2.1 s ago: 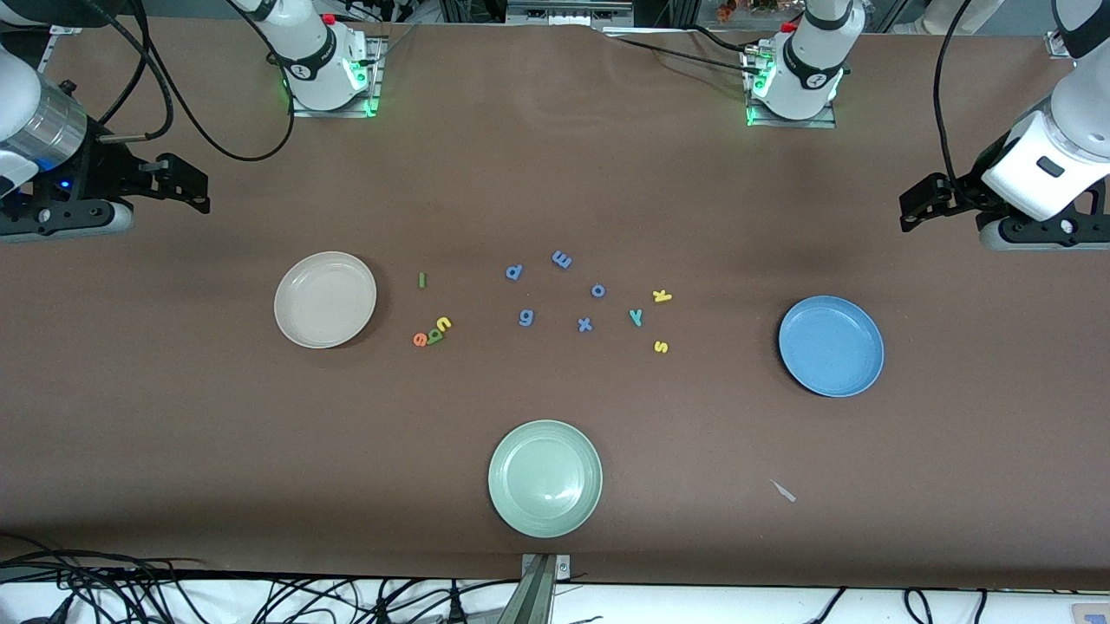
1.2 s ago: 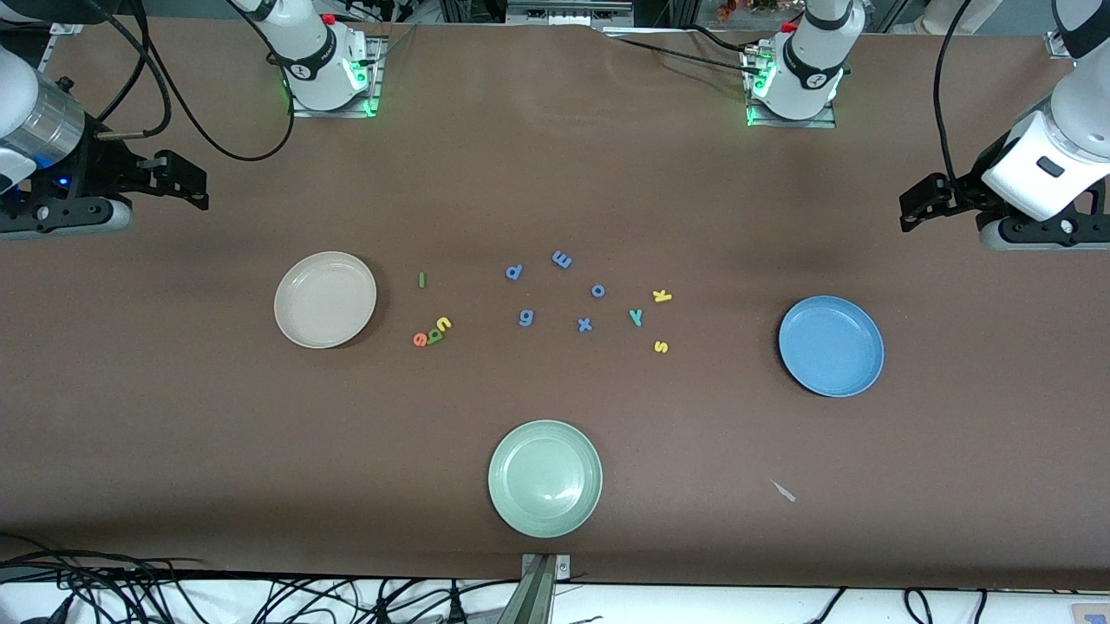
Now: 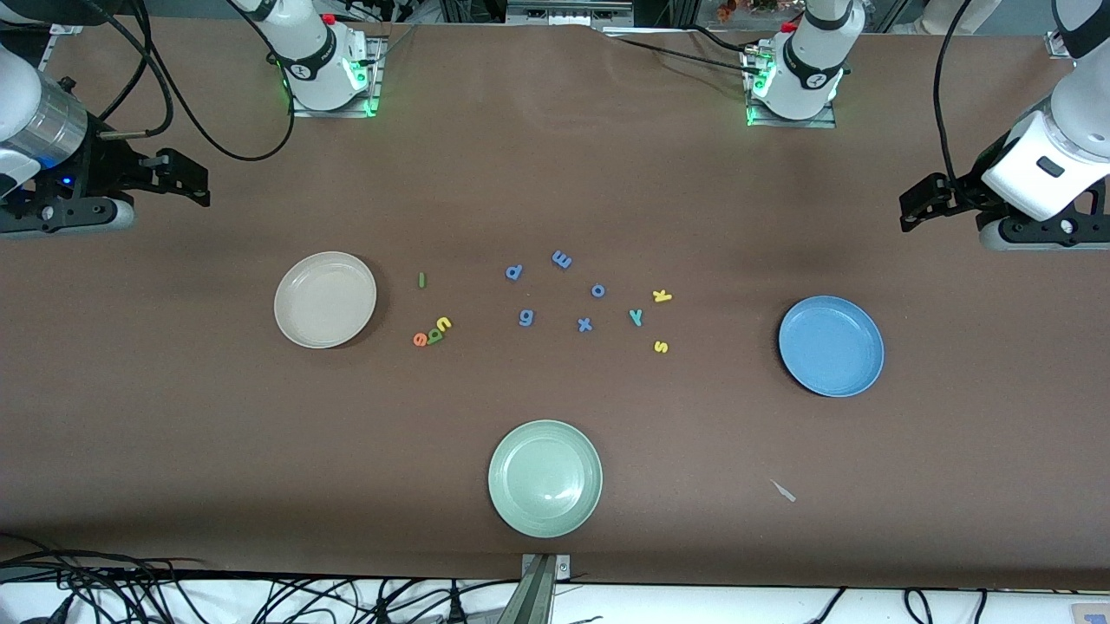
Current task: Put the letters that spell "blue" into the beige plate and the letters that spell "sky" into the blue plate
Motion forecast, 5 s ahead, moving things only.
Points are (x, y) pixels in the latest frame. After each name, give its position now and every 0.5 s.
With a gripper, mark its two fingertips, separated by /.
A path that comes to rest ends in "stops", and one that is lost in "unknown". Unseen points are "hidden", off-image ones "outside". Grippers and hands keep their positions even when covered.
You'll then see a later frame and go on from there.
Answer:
robot's left gripper: (905, 224)/(974, 224) (905, 224)/(974, 224) (905, 224)/(974, 224) (905, 224)/(974, 224) (904, 224)/(974, 224) (902, 225)/(971, 225) (900, 227)/(968, 227) (899, 227)/(967, 227) (897, 227)/(965, 227) (888, 225)/(957, 226) (846, 241)/(910, 245)
robot's right gripper: (136, 207)/(206, 201) (138, 207)/(207, 200) (142, 206)/(211, 200) (140, 204)/(209, 198) (141, 204)/(210, 198) (141, 204)/(210, 198) (143, 202)/(211, 196) (142, 202)/(211, 196) (141, 204)/(210, 197) (142, 206)/(211, 200) (231, 241)/(290, 235)

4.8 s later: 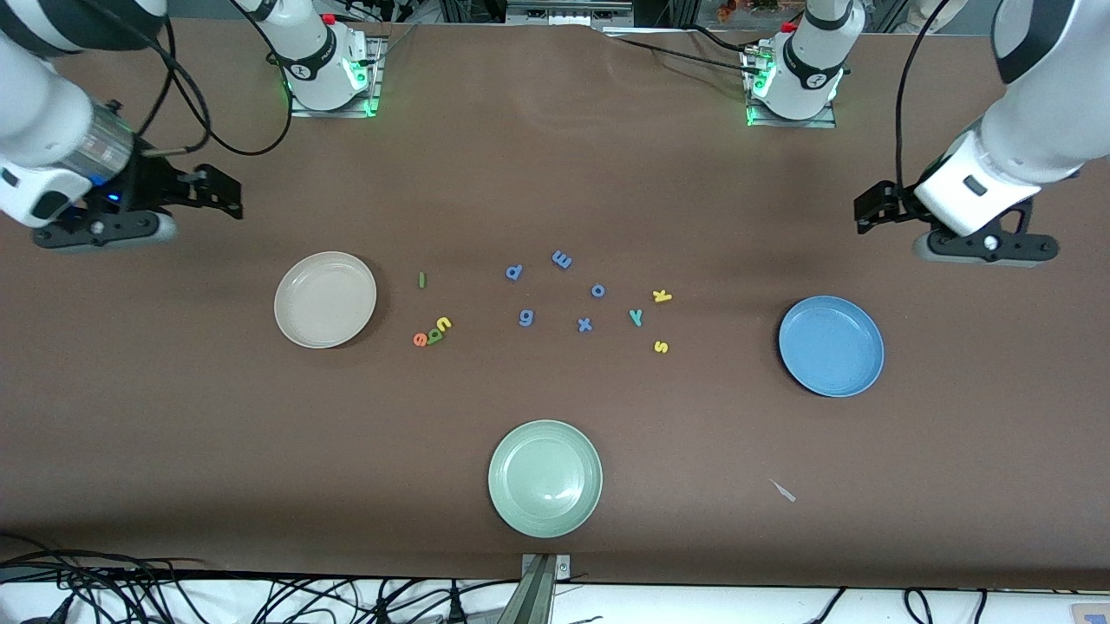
yellow letter s: (661, 347) (661, 347) (661, 347) (661, 347) (661, 347) (661, 347) (661, 347) (661, 347) (702, 346) (797, 335) (820, 331)
robot's left gripper: (862, 227)/(929, 231) (827, 263)/(887, 266) (772, 320)/(821, 299) (706, 361)/(734, 323) (674, 380)/(683, 336) (658, 375)/(663, 337) (657, 365)/(660, 335) (656, 355)/(657, 344) (700, 348)/(704, 337) (793, 341)/(800, 331) (812, 332)/(823, 319)
robot's right gripper: (175, 222)/(240, 214) (292, 248)/(346, 244) (368, 248)/(415, 246) (405, 256)/(447, 254) (391, 273)/(432, 270) (401, 274)/(438, 271) (415, 275)/(430, 274) (417, 276)/(421, 275) (375, 285)/(380, 284) (330, 296)/(335, 295) (324, 297)/(353, 291)

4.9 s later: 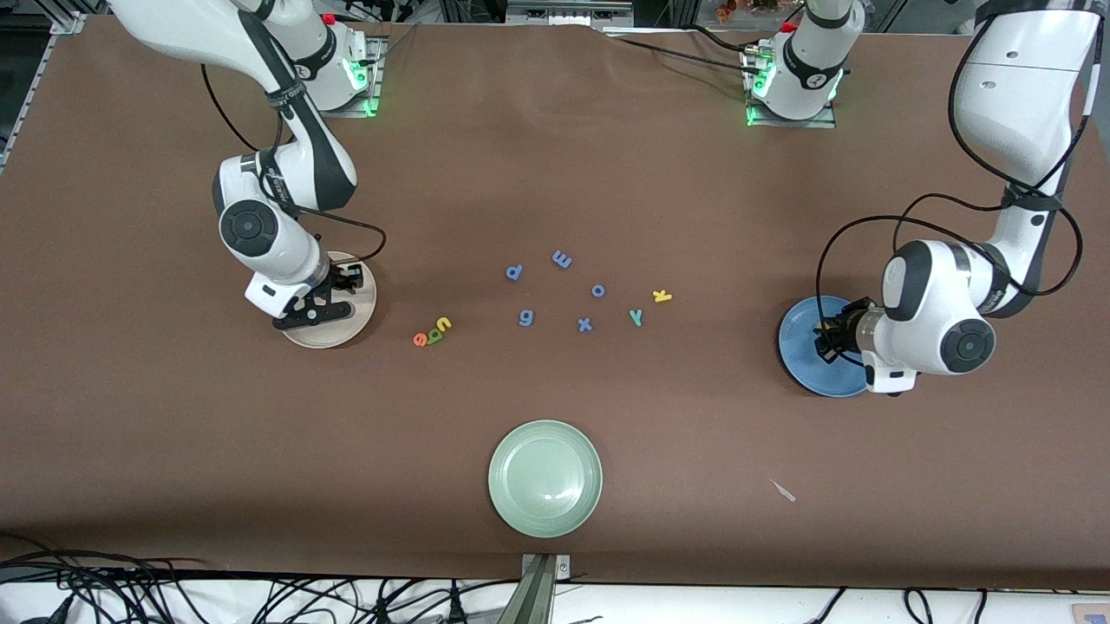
yellow letter k: (661, 296) (661, 296) (661, 296) (661, 296) (661, 296) hidden hidden hidden hidden hidden (824, 329)
robot's left gripper: (816, 331)/(824, 321) (808, 341)/(836, 305) (732, 331)/(743, 283) (679, 319)/(677, 273) (666, 311)/(662, 271) (656, 315)/(651, 280) (653, 306)/(652, 296) (668, 303)/(668, 293) (725, 309)/(726, 298) (810, 329)/(813, 319) (801, 347)/(817, 316)
robot's right gripper: (325, 296)/(350, 291) (370, 308)/(412, 307) (391, 323)/(429, 331) (397, 332)/(433, 341) (400, 337)/(435, 346) (398, 340)/(432, 349) (406, 342)/(429, 348) (411, 342)/(427, 346) (402, 337)/(418, 340) (349, 333)/(367, 334) (317, 311)/(345, 312)

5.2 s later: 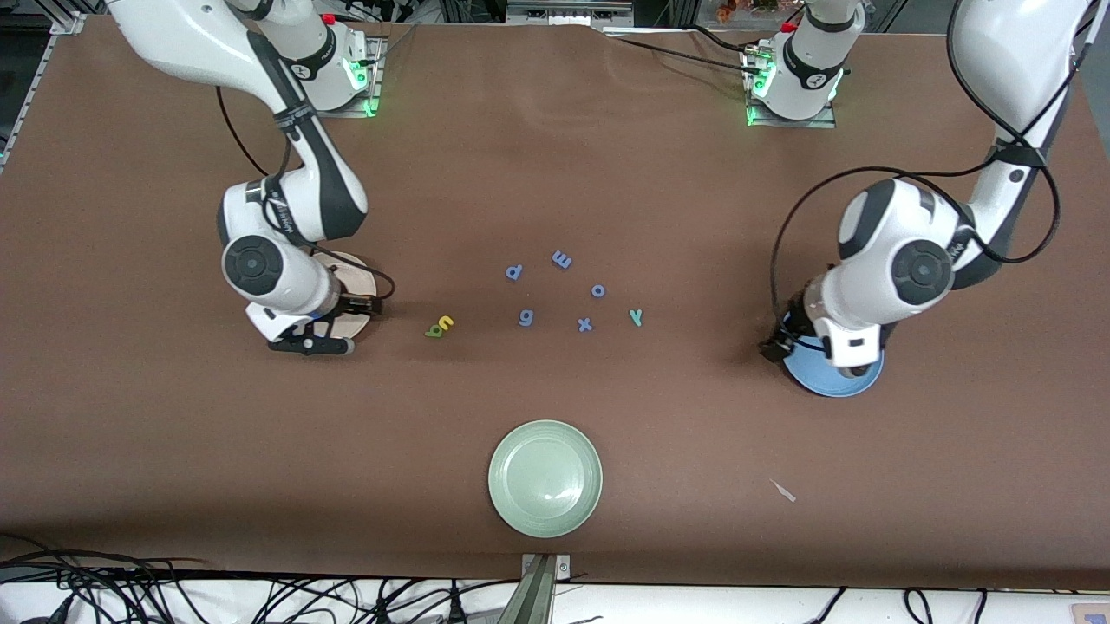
green letter b: (434, 331) (434, 331) hidden hidden hidden hidden hidden hidden hidden (331, 295) (331, 295)
teal letter y: (635, 317) (635, 317) (635, 317) hidden hidden hidden hidden hidden (843, 341) stops
robot's left gripper: (764, 346)/(790, 307) (648, 304)/(689, 277) (636, 293)/(683, 287) (619, 306)/(657, 305) (621, 310)/(652, 309) (627, 310)/(643, 310) (645, 312)/(658, 311) (764, 304)/(778, 307) (861, 319)/(872, 327) (844, 328)/(859, 346) (860, 319)/(900, 357)
robot's right gripper: (328, 309)/(369, 312) (404, 309)/(444, 319) (406, 325)/(444, 336) (412, 331)/(448, 341) (424, 333)/(441, 338) (428, 328)/(444, 332) (359, 319)/(377, 320) (313, 300)/(334, 300) (349, 288)/(388, 293) (426, 300)/(462, 310) (435, 310)/(468, 320)

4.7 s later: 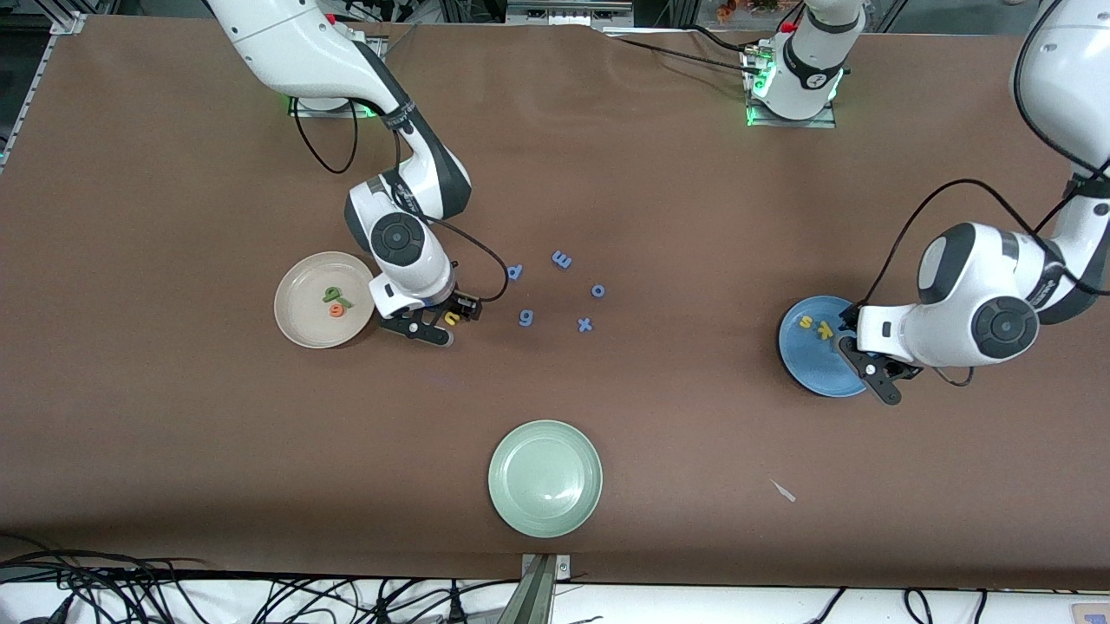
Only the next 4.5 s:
yellow letter u: (451, 317) (451, 317) hidden hidden hidden (350, 274) stops
robot's left gripper: (847, 327)/(872, 357) (864, 310)/(911, 345) (865, 283)/(925, 311) (873, 258)/(941, 274) (897, 257)/(964, 258) (911, 259)/(979, 258) stops
robot's right gripper: (433, 306)/(467, 316) (438, 311)/(466, 320) (443, 318)/(455, 321) (376, 299)/(390, 300) (313, 272)/(331, 272) (281, 272)/(333, 273) (234, 243)/(298, 244) (187, 202)/(256, 204) (119, 175)/(188, 175) (124, 175)/(193, 174)

